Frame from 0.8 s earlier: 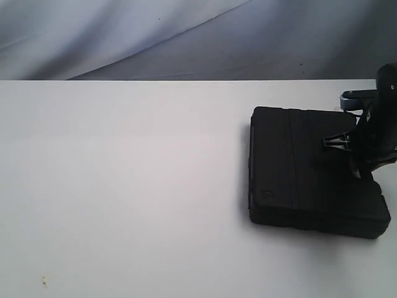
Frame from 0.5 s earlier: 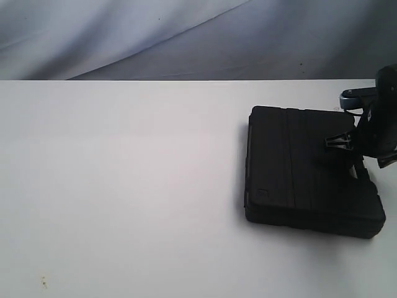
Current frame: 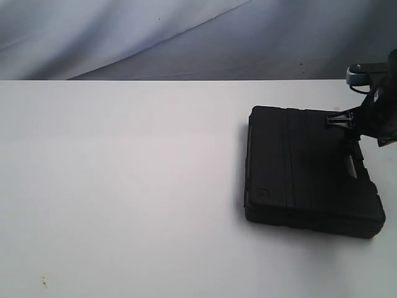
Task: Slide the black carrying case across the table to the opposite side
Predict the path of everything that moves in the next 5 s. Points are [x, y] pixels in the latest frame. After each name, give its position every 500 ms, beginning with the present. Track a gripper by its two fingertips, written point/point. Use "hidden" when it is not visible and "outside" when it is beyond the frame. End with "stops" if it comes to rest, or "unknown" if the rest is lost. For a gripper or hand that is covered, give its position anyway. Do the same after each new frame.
robot's right gripper: [345, 143]/[377, 144] [366, 82]/[366, 82] outside outside outside outside outside outside outside outside outside

